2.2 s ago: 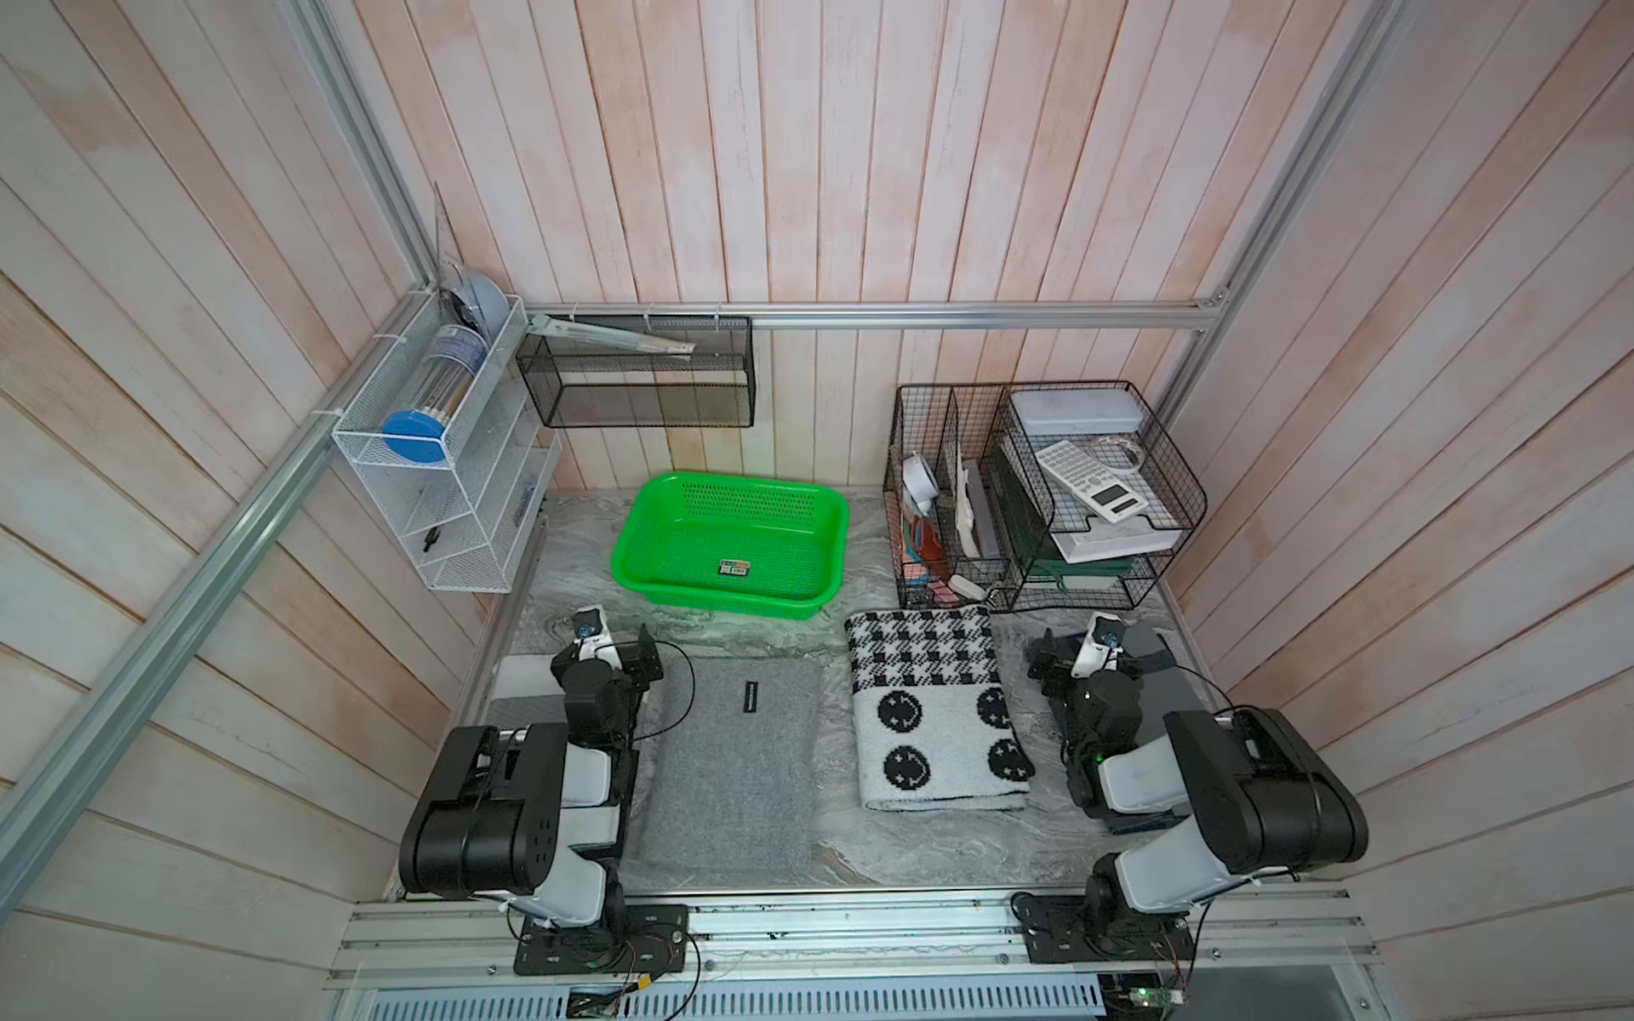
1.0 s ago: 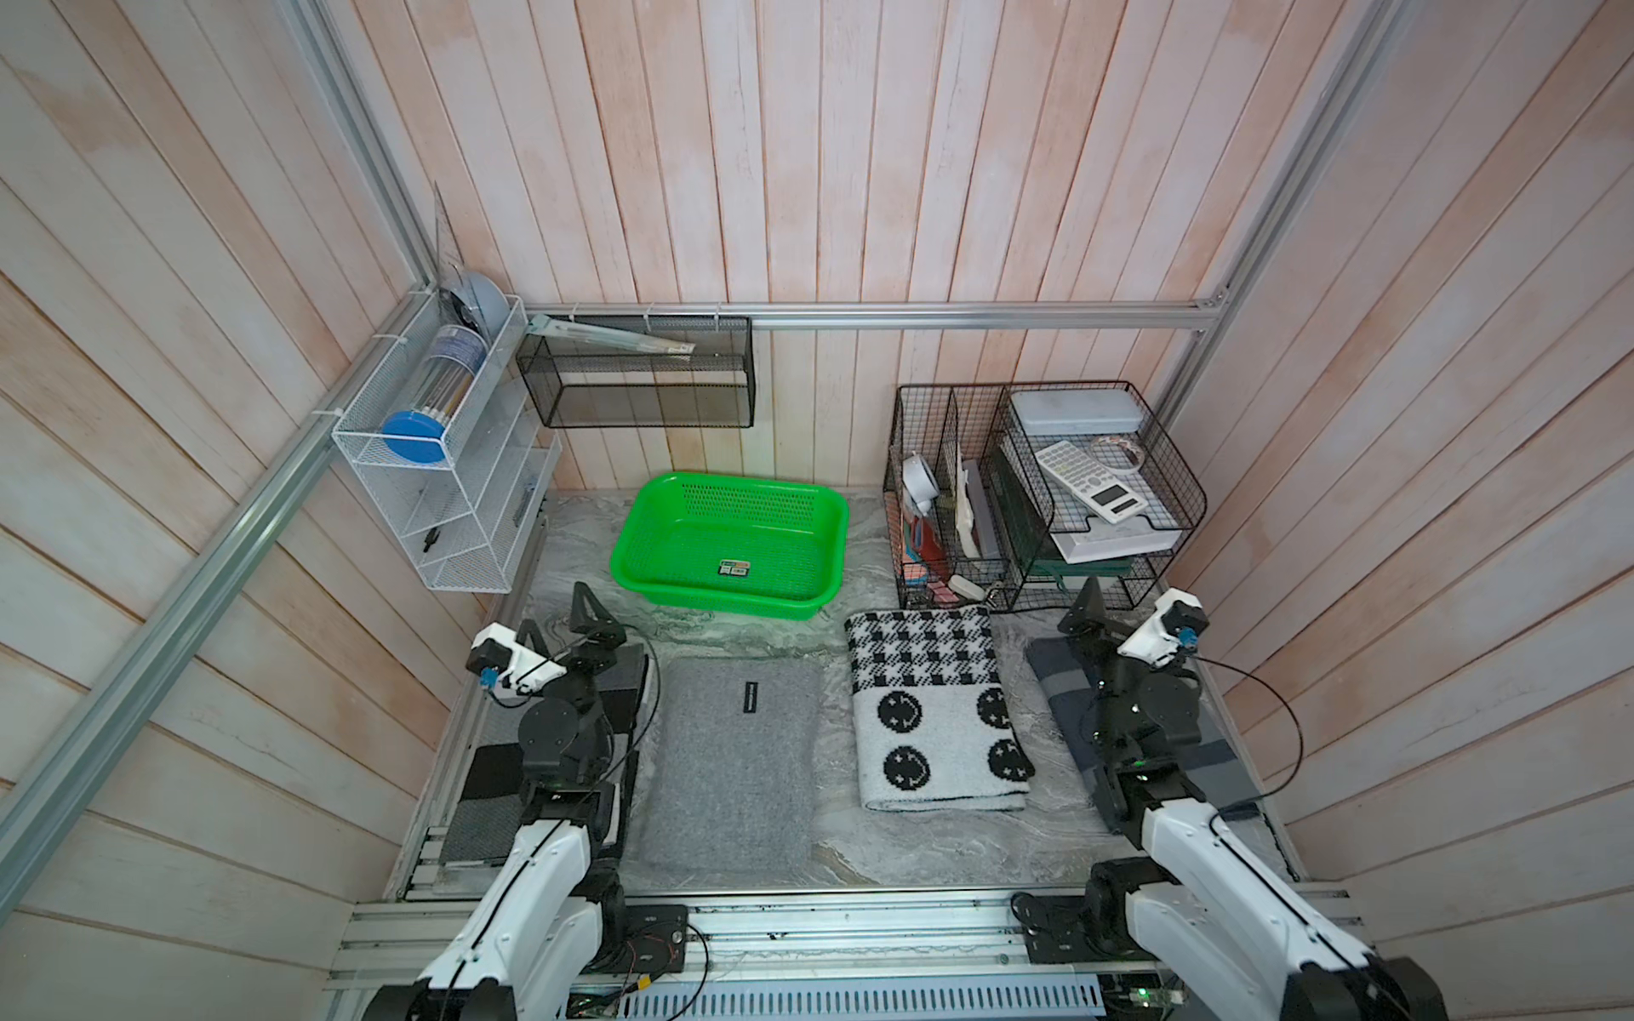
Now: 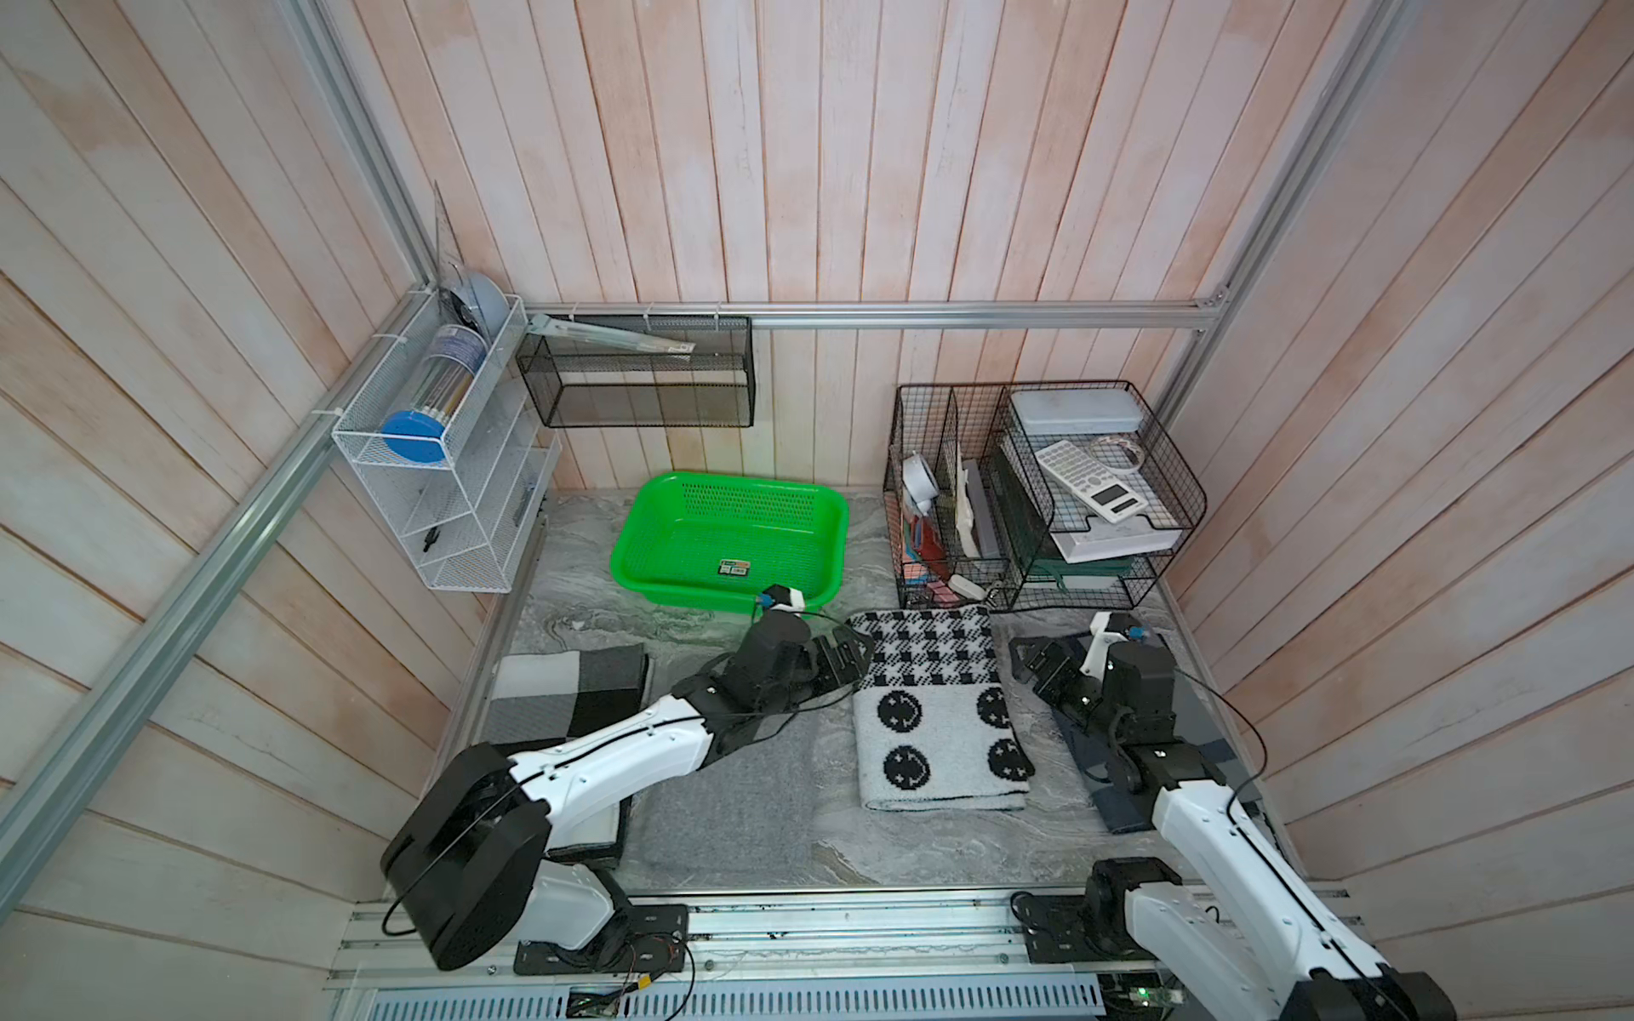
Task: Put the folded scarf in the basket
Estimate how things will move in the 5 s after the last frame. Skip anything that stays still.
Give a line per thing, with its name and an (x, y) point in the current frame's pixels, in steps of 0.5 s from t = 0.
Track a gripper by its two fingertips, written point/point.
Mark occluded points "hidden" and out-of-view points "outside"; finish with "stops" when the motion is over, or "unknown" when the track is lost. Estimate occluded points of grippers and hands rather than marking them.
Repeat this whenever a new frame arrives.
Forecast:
left gripper: (855, 633)/(871, 653) (886, 683)/(892, 704) (893, 670)/(895, 688) (898, 651)/(896, 667) (905, 639)/(905, 658) (877, 682)/(882, 710) (876, 739)/(877, 760) (886, 730)/(886, 748) (880, 684)/(880, 701) (867, 656)/(868, 678) (863, 657)/(866, 681)
right gripper: (1029, 651)/(1034, 682) (986, 675)/(988, 701) (981, 704)/(982, 725) (978, 736)/(978, 752) (963, 733)/(965, 755) (993, 688)/(997, 712) (998, 679)/(1002, 698) (1008, 693)/(1010, 709) (992, 725)/(994, 740) (1003, 718)/(1007, 740) (1036, 685)/(1041, 715)

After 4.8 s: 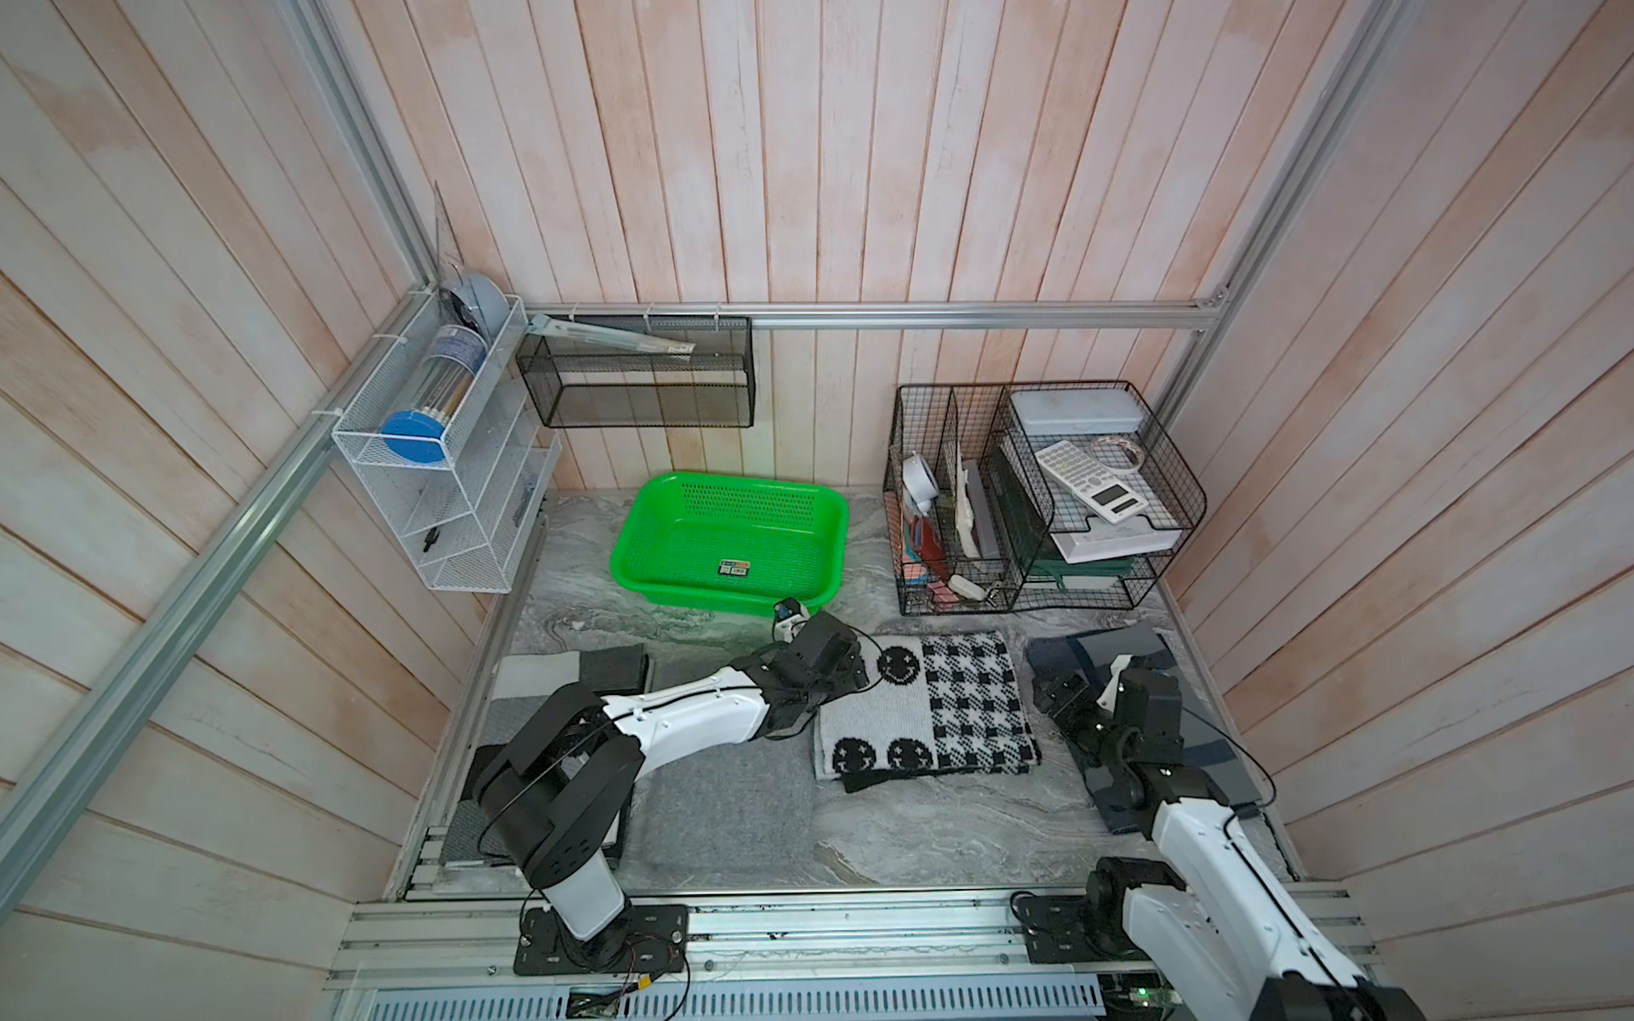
black and white smiley houndstooth scarf: (924, 704) (924, 704) (924, 704) (930, 702) (937, 702) (936, 699) (918, 667) (838, 580) (771, 516) (755, 521) (749, 533)
left gripper: (863, 653)/(866, 679) (863, 664)/(866, 685) (868, 670)/(867, 688) (876, 669)/(874, 687) (881, 674)/(879, 687) (881, 674)/(879, 685) (853, 650)/(853, 662) (765, 582)/(765, 595) (710, 515)/(710, 528) (697, 512)/(697, 523) (693, 520)/(693, 530)
right gripper: (1042, 687)/(1047, 717) (1025, 682)/(1030, 711) (1004, 690)/(1009, 711) (1009, 692)/(1012, 704) (1013, 695)/(1015, 705) (1007, 694)/(1009, 704) (986, 661)/(989, 671) (915, 564)/(918, 576) (852, 497)/(854, 509) (825, 508)/(828, 519) (813, 524)/(815, 534)

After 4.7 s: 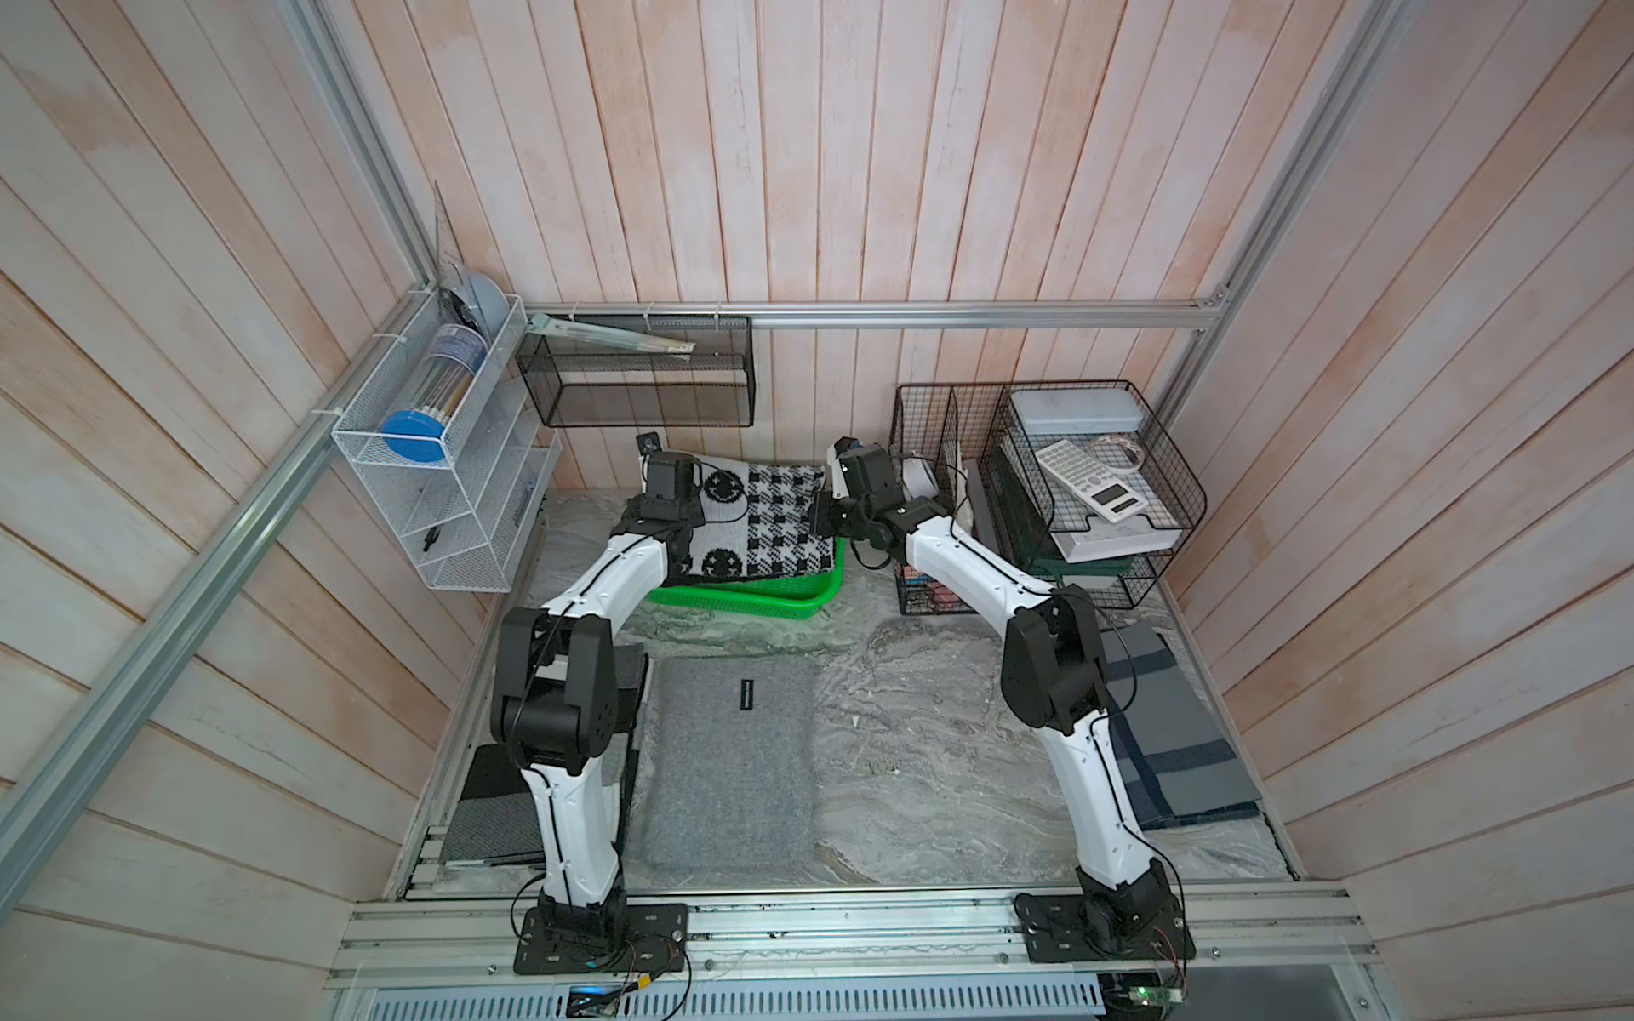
black and white smiley houndstooth scarf: (748, 523) (749, 540) (753, 556) (766, 564) stops
plain grey folded scarf: (730, 766) (730, 766) (730, 766) (730, 766) (730, 766) (730, 766) (730, 766) (731, 766) (756, 764) (835, 758) (848, 758)
green plastic basket: (730, 544) (734, 549) (742, 557) (763, 569) stops
left gripper: (692, 510)/(692, 521) (693, 526)/(693, 536) (697, 539)/(697, 550) (707, 540)/(707, 554) (707, 528)/(707, 551) (700, 511)/(713, 546) (705, 584)/(720, 616) (717, 658)/(725, 682) (743, 673)/(745, 691) (779, 682)/(783, 704) (757, 704)/(766, 732)
right gripper: (814, 513)/(817, 523) (812, 531)/(814, 542) (812, 547)/(814, 558) (822, 551)/(825, 564) (826, 541)/(828, 561) (854, 569)/(858, 598) (829, 645)/(836, 669) (797, 693)/(804, 711) (827, 708)/(832, 720) (930, 720)/(935, 739) (946, 683)/(952, 710)

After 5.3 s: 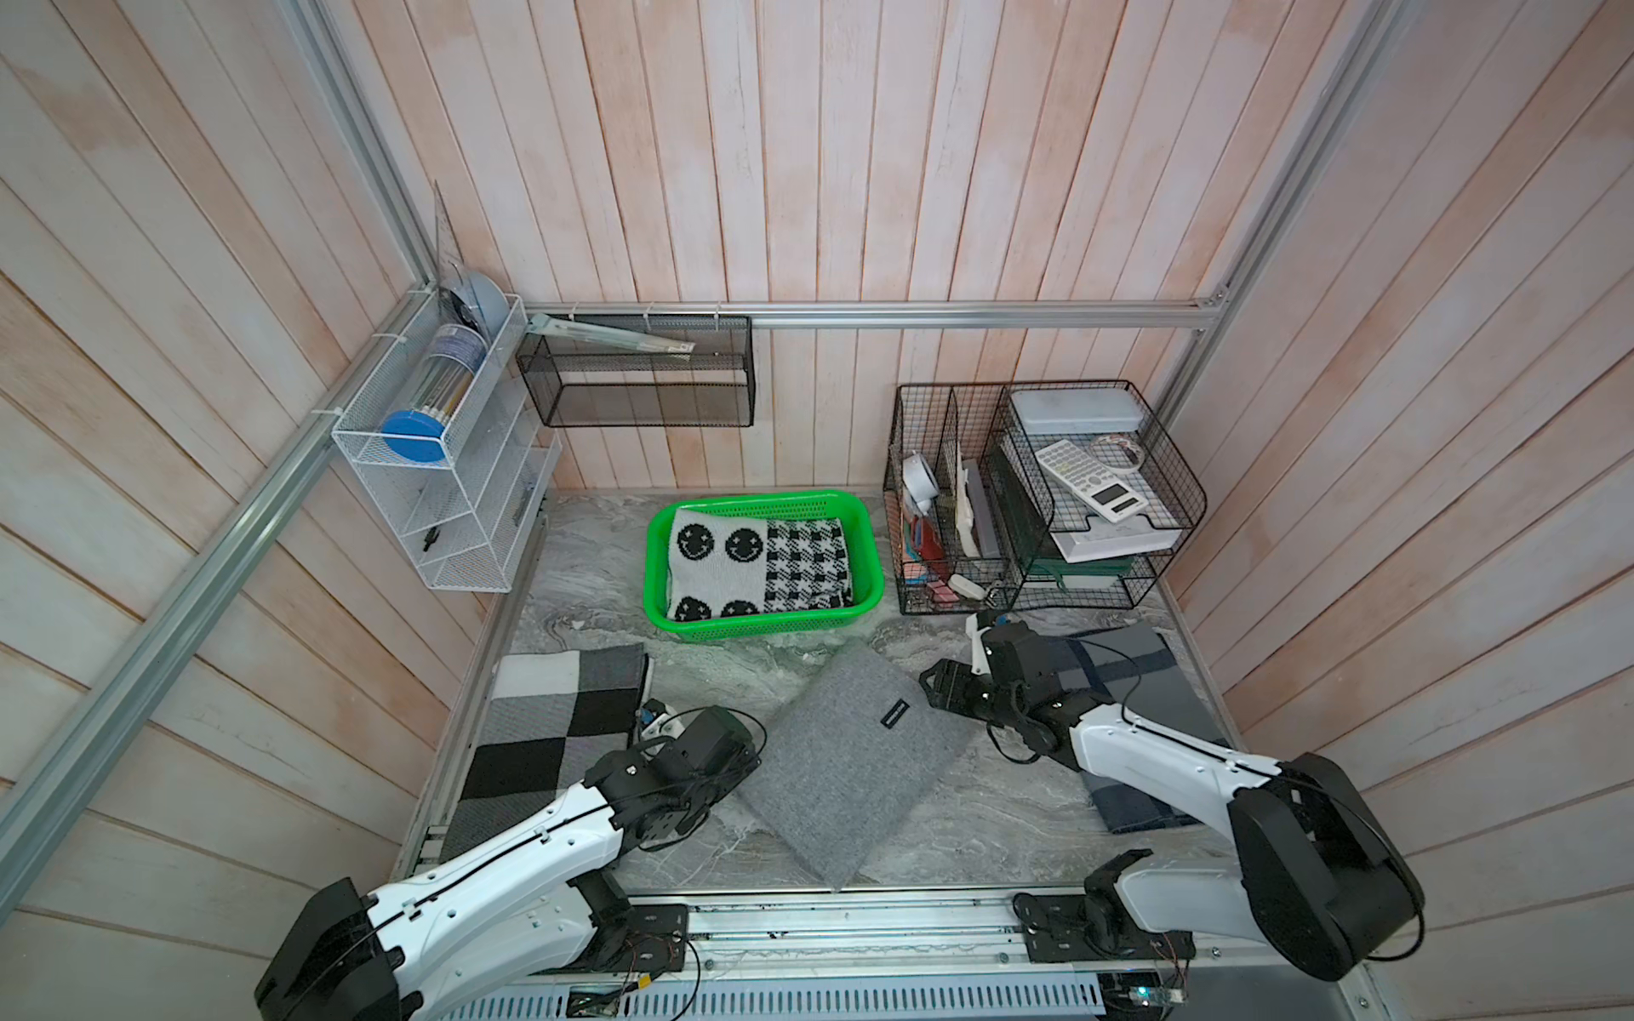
left gripper: (748, 730)/(756, 758) (771, 739)/(775, 756) (782, 706)/(783, 723) (759, 680)/(770, 707) (738, 707)/(748, 735) (743, 720)/(748, 740) (761, 717)/(763, 735) (763, 713)/(766, 735) (759, 717)/(763, 744) stops
right gripper: (922, 674)/(929, 699) (926, 697)/(929, 712) (919, 743)/(921, 756) (929, 718)/(935, 743) (924, 687)/(932, 712) (922, 707)/(927, 720) (937, 738)/(942, 750) (940, 739)/(947, 757) (927, 737)/(937, 761) (922, 735)/(929, 754) (916, 733)/(922, 748)

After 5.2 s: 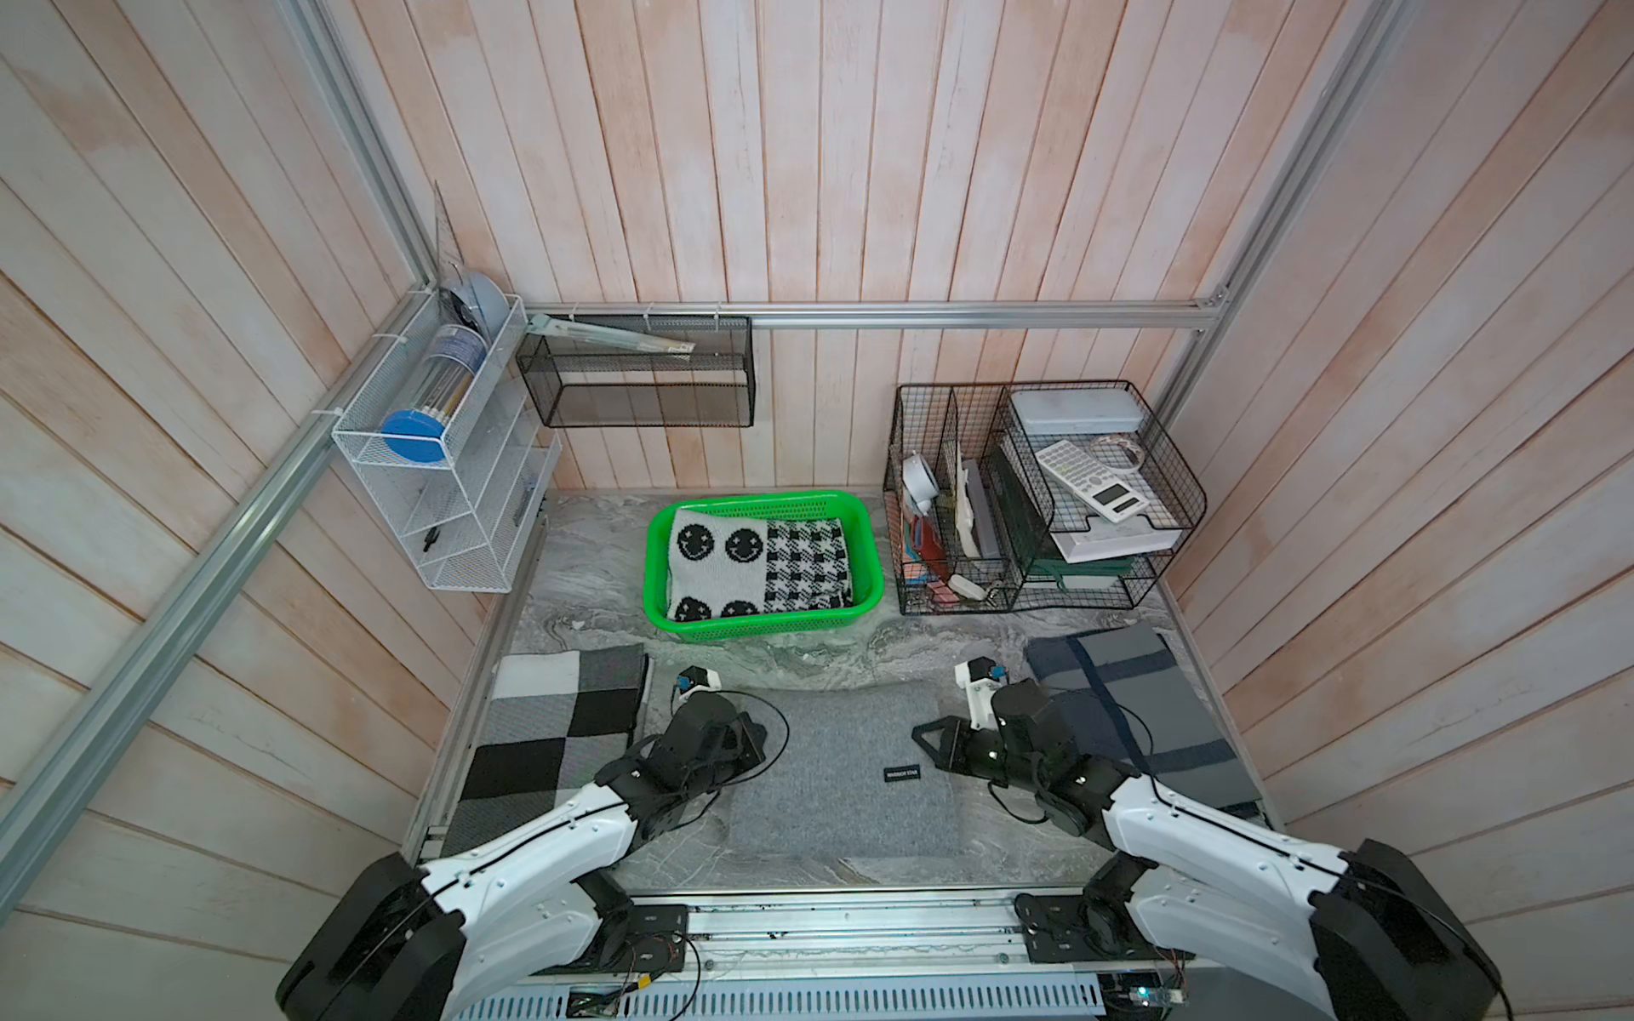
plain grey folded scarf: (842, 768) (834, 668) (796, 572) (768, 536) (759, 537) (756, 541) (758, 546) stops
left gripper: (761, 730)/(761, 748) (749, 635)/(753, 659) (707, 548)/(716, 571) (693, 517)/(701, 536) (688, 519)/(695, 535) (687, 521)/(694, 538) (686, 532)/(699, 555) (685, 546)/(704, 575) (683, 591)/(694, 617) (682, 643)/(682, 664) (684, 645)/(681, 660)
right gripper: (914, 733)/(919, 745) (920, 638)/(925, 653) (891, 544)/(896, 560) (865, 503)/(868, 519) (844, 506)/(847, 519) (834, 512)/(838, 525) (861, 529)/(867, 550) (897, 550)/(904, 581) (911, 599)/(921, 632) (919, 656)/(932, 689) (914, 664)/(927, 694)

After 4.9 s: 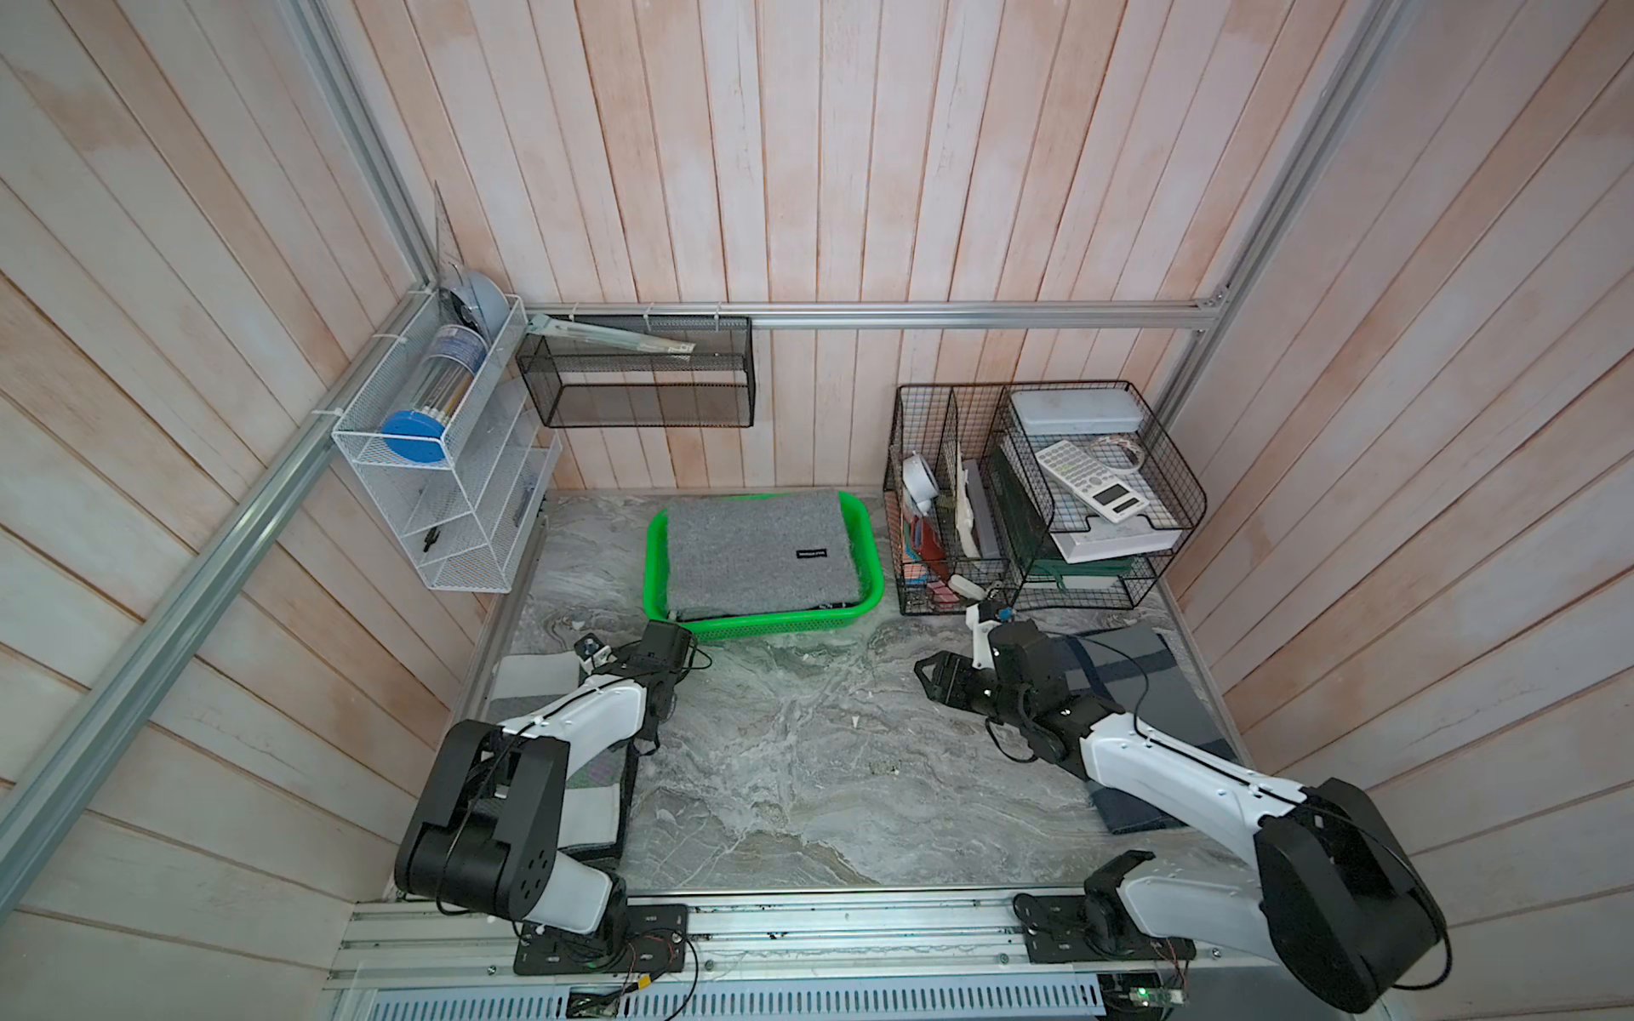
black and grey block-check scarf: (549, 750) (562, 745) (603, 745) (674, 752) (752, 765) (761, 766) (761, 766) (766, 766) (800, 767) (855, 761) (855, 761)
left gripper: (684, 643)/(682, 659) (682, 653)/(679, 666) (705, 666)/(702, 679) (781, 690)/(779, 703) (830, 692)/(831, 715) (791, 680)/(801, 714) (745, 668)/(761, 706) (738, 666)/(756, 704) (744, 672)/(760, 708) (757, 702)/(765, 730) (743, 735)/(751, 761)
right gripper: (914, 664)/(927, 694) (914, 664)/(927, 694) (911, 666)/(924, 697) (904, 669)/(917, 699) (889, 666)/(902, 694) (855, 665)/(864, 689) (833, 671)/(837, 692) (845, 686)/(847, 701) (902, 710)/(903, 725) (963, 725)/(966, 745) (945, 707)/(950, 735)

